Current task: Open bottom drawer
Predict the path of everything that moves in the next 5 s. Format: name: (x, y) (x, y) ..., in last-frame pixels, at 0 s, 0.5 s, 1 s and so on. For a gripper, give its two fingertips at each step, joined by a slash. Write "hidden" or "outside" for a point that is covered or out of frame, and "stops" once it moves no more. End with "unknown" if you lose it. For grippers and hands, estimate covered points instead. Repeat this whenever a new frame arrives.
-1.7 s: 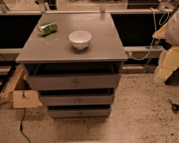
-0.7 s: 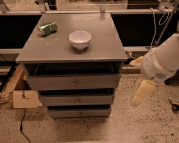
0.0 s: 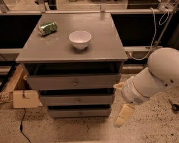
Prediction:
robot gripper: (113, 86)/(116, 126) (113, 90)/(115, 129) (111, 97)/(112, 133) (107, 105)/(109, 138) (104, 113)/(106, 142) (103, 113)/(106, 142) (102, 113)/(106, 140) (100, 112)/(105, 137) (99, 111)/(104, 135) (98, 111)/(103, 134) (96, 110)/(102, 132)

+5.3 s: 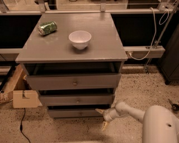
grey drawer with round knob: (79, 110) (79, 110) (79, 110) (79, 110) (79, 110) (79, 112) (79, 115) stops
robot gripper: (95, 109)/(102, 131) (95, 108)/(101, 129) (95, 106)/(100, 127) (96, 105)/(99, 125) (96, 106)/(98, 123) (98, 109)/(98, 120) (99, 114)/(99, 121) (99, 114)/(99, 121) (99, 114)/(99, 121) (99, 113)/(100, 123) (98, 114)/(100, 127)

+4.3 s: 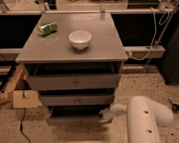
grey drawer with round knob: (79, 115) (79, 115) (79, 115) (79, 115) (79, 119) (79, 122) (79, 123) stops
robot gripper: (99, 113)/(99, 121) (98, 113)/(100, 126) (98, 114)/(101, 130) (98, 115)/(100, 131) (99, 122)/(100, 128) (100, 125)/(100, 132) (100, 127)/(101, 133) (101, 127)/(101, 134) (101, 126)/(103, 136) (102, 123)/(104, 139) (103, 120)/(106, 142)

